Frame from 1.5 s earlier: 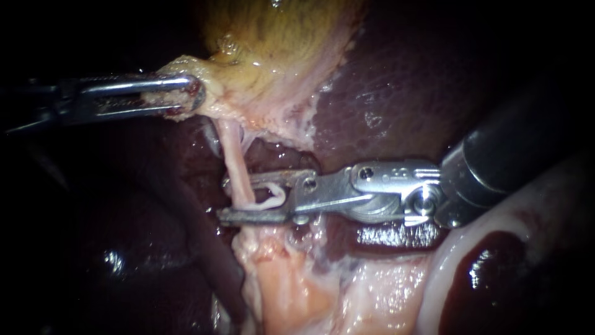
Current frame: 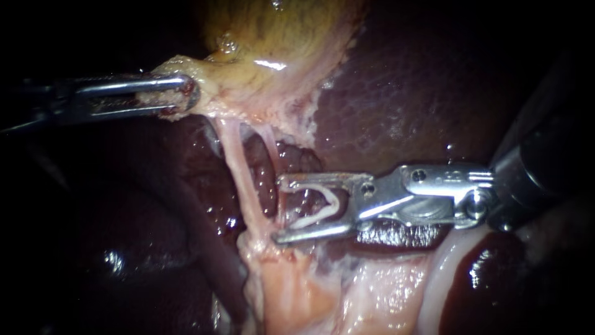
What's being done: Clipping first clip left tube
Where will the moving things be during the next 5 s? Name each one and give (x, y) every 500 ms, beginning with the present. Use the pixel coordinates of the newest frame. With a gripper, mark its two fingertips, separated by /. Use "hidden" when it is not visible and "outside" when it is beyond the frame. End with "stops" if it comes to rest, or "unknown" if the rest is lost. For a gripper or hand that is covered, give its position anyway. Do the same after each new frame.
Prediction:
white surgical clip: (314, 204) (320, 210) (327, 216) (333, 221) (344, 224) (354, 226) (316, 229) (296, 226) (286, 220) (277, 213) (258, 217)
right gripper: (280, 181)/(275, 238) (282, 186)/(281, 245) (285, 191)/(286, 252) (287, 196)/(292, 260) (298, 197)/(303, 262) (310, 198)/(314, 264) (274, 204)/(274, 267) (256, 204)/(254, 262) (249, 199)/(247, 253) (243, 194)/(239, 243) (224, 197)/(219, 248)

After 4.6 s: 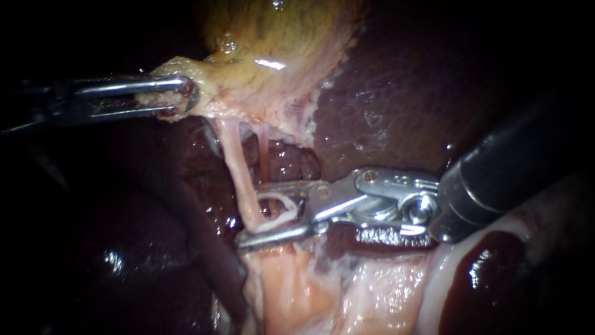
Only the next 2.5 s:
white surgical clip: (275, 212) (256, 220) (250, 239) (244, 259) (242, 261) (240, 263)
thick pale pink tube: (240, 177) (239, 176) (236, 181) (231, 193) stops
right gripper: (242, 193)/(238, 241) (222, 200)/(217, 252) (212, 218)/(207, 272) (203, 240)/(201, 295) (201, 244)/(198, 295) (198, 248)/(195, 295)

